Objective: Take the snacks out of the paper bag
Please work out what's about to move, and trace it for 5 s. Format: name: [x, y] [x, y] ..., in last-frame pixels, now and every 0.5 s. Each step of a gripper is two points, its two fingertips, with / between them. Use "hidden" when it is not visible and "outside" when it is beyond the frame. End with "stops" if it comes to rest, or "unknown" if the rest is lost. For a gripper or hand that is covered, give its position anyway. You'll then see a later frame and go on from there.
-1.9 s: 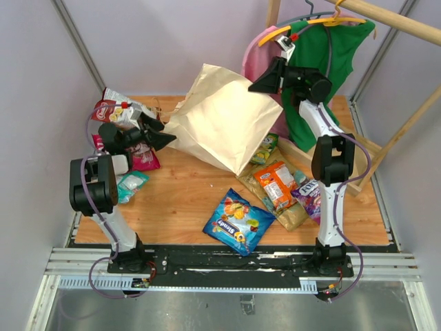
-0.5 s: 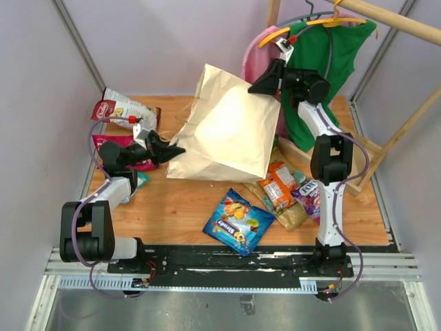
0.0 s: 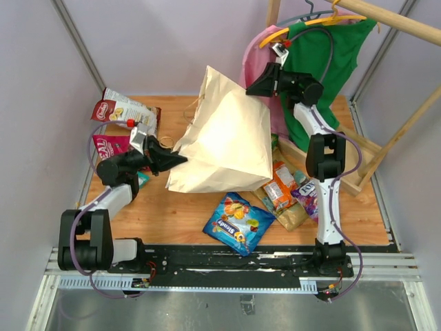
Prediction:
paper bag: [223, 138] [225, 127] [203, 97] [193, 108] [190, 113] [200, 107] [204, 108] [204, 107] [204, 108] [204, 108] [206, 111]
green tank top on hanger: [321, 77] [320, 77] [331, 82] [334, 84] [336, 85] [336, 86] stops
robot's left gripper: [187, 158]/[187, 158] [186, 146]/[186, 146] [148, 110]/[148, 110] [163, 106]/[164, 107] [162, 94]/[186, 101] [148, 81]/[176, 85] [160, 91]/[186, 92] [165, 90]/[189, 92] [150, 106]/[174, 105] [150, 114]/[173, 113] [150, 114]/[173, 113]
robot's right gripper: [247, 92]/[245, 91] [252, 96]/[246, 90] [285, 84]/[281, 82] [272, 89]/[268, 88] [256, 105]/[253, 104] [234, 120]/[240, 111] [216, 122]/[230, 99] [221, 121]/[212, 91] [208, 140]/[194, 116] [205, 134]/[193, 111] [204, 128]/[203, 127]

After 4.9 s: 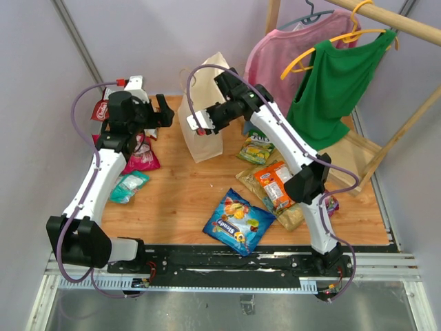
paper bag: [205, 108] [208, 119] [209, 130] [207, 136] [211, 139] [215, 137] [218, 134] stops
robot's left gripper: [150, 113]/[173, 112] [152, 117]/[175, 116] [149, 148]/[167, 143] [163, 159]/[176, 153] [165, 156]/[178, 150] [167, 158]/[180, 151] [174, 151]/[186, 143] [180, 144]/[190, 136] [181, 142]/[191, 135] [173, 140]/[185, 134] [170, 142]/[183, 136]
robot's right gripper: [204, 129]/[202, 125] [203, 133]/[203, 133] [204, 134]/[204, 133] [198, 136]/[198, 135] [191, 142]/[192, 139] [196, 137]/[207, 116] [205, 117]/[219, 93] [251, 116]/[272, 103] [267, 147]/[283, 155] [266, 155]/[276, 164] [266, 158]/[274, 165]

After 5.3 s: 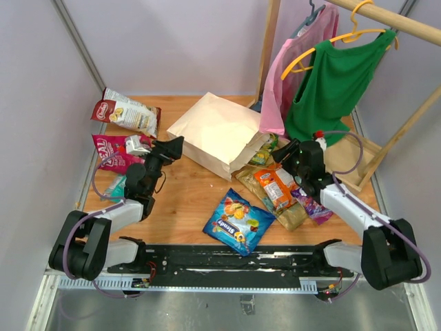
paper bag: [219, 134] [219, 134] [218, 134] [213, 129] [204, 119] [199, 125] [193, 132] [193, 130] [204, 127] [214, 123] [220, 119]
robot's left gripper: [168, 142]/[182, 136] [167, 143]/[181, 138] [166, 144]/[180, 138] [153, 143]/[167, 135] [147, 144]/[161, 135] [142, 146]/[155, 135] [141, 146]/[155, 136] [152, 154]/[163, 143] [165, 148]/[175, 138] [169, 140]/[178, 131] [178, 137]/[189, 129]
robot's right gripper: [274, 153]/[283, 160] [273, 160]/[281, 167] [270, 163]/[274, 166] [266, 148]/[266, 148] [229, 105]/[229, 105] [203, 89]/[203, 90] [194, 75]/[194, 75] [197, 80]/[197, 79] [183, 87]/[183, 87] [177, 106]/[197, 93] [242, 132]/[270, 120]

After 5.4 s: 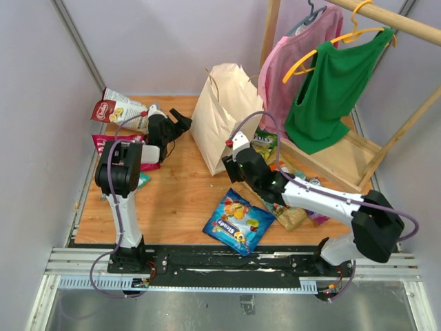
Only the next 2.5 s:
paper bag: [225, 115] [224, 104] [222, 95] stops
robot's left gripper: [177, 129]/[190, 120] [165, 115]/[180, 106] [151, 119]/[169, 112] [146, 128]/[164, 122] [146, 140]/[164, 133] [146, 136]/[164, 131]
robot's right gripper: [229, 167]/[242, 160] [215, 167]/[226, 162] [201, 146]/[212, 140] [205, 162]/[221, 145] [266, 157]/[291, 151] [280, 152]/[305, 151]

